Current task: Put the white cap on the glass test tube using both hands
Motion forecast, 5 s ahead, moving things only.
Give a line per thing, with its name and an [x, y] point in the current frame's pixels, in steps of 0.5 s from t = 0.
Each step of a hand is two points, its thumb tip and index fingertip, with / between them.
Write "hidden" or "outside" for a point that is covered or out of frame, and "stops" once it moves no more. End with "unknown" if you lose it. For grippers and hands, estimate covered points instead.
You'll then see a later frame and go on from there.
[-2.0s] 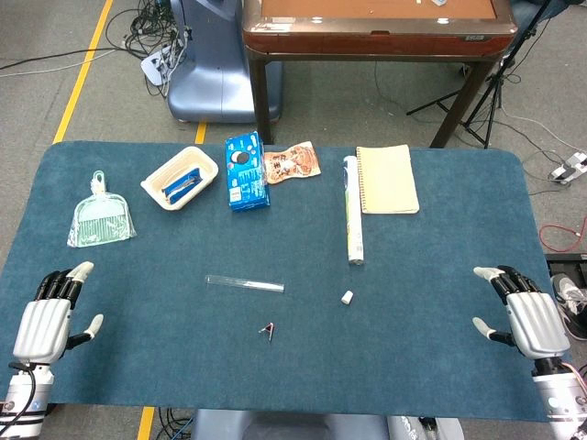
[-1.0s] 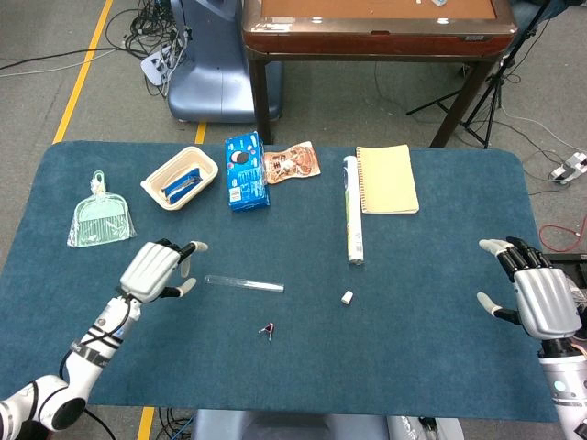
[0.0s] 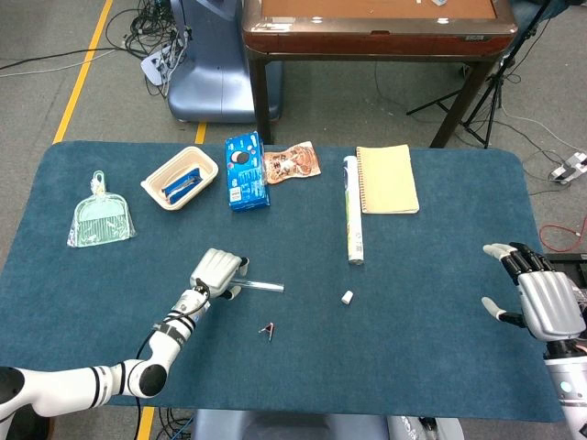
glass test tube: [245, 283] [245, 283] [245, 283] [244, 286] [241, 286] [230, 283] [210, 289] [206, 293] stops
left robot hand: [238, 288]/[243, 274] [243, 290]/[246, 277] [246, 291]/[249, 278] [248, 291]/[251, 280] [245, 291]/[248, 280] [235, 289]/[236, 279] [216, 295]/[217, 283] [212, 299]/[213, 287] stops
right robot hand: [483, 299]/[484, 247] [487, 302]/[488, 251] [491, 303]/[493, 253] [493, 305]/[496, 254] [492, 306]/[493, 255] [456, 308]/[449, 267] [405, 313]/[389, 295] [372, 314]/[356, 305] [362, 313]/[347, 306] [364, 309]/[351, 305] [367, 301]/[355, 296]

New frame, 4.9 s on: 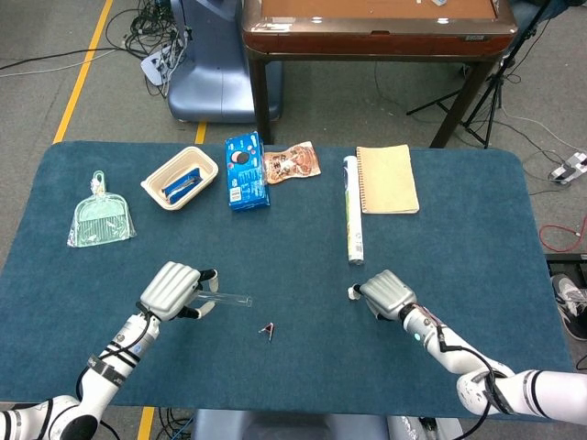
glass test tube: [207, 296] [208, 297] [207, 298] [207, 297] [208, 298] [205, 297] [204, 297] [203, 297] [203, 296] [204, 290] [222, 282]
small white cap: [352, 293] [351, 288] [351, 288] [351, 288] [351, 288] [351, 288] [351, 288] [351, 288] [352, 288] [348, 284] [332, 272]
left robot hand: [214, 302]/[215, 291] [214, 303]/[215, 291] [212, 304]/[213, 292] [212, 304]/[213, 292] [213, 305]/[214, 293] [212, 304]/[212, 293] [210, 303]/[210, 292] [209, 303]/[209, 292] [208, 303]/[209, 291] [210, 297]/[211, 284] [229, 288]/[229, 276]
right robot hand: [367, 302]/[356, 298] [368, 297]/[353, 291] [367, 294]/[354, 282] [365, 293]/[353, 281] [363, 293]/[352, 281] [359, 294]/[349, 282] [357, 295]/[348, 283] [356, 294]/[348, 283] [356, 293]/[350, 284] [351, 288]/[346, 279] [336, 277]/[330, 267]

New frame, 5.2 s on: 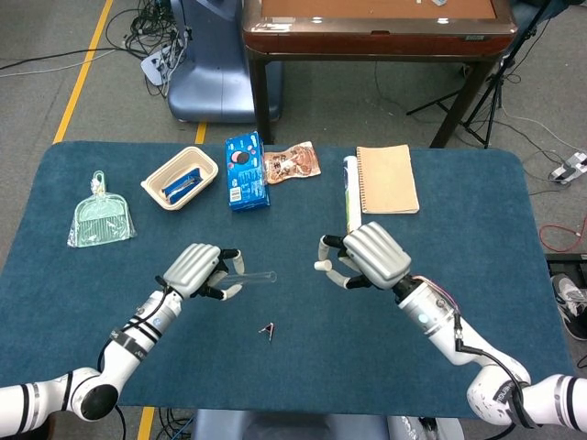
glass test tube: [233, 280] [249, 283] [253, 283] [254, 283] [254, 283] [251, 282] [249, 281] [240, 280] stops
small white cap: [323, 266] [307, 270] [301, 275] [296, 276] [291, 277] [291, 279] [292, 280] [281, 282] [280, 283] [280, 282] [279, 277]
left robot hand: [240, 285]/[241, 273] [256, 289]/[257, 277] [260, 290]/[260, 277] [261, 289]/[261, 277] [262, 289]/[262, 277] [258, 288]/[258, 276] [251, 287]/[251, 275] [241, 285]/[241, 274] [243, 286]/[242, 276] [244, 287]/[244, 277] [224, 284]/[226, 269]
right robot hand: [328, 272]/[322, 260] [312, 277]/[305, 265] [306, 281]/[299, 269] [301, 283]/[295, 271] [296, 283]/[290, 272] [294, 285]/[287, 270] [304, 288]/[285, 255] [338, 275]/[320, 232] [375, 266]/[361, 221] [379, 265]/[366, 220] [394, 266]/[383, 223]

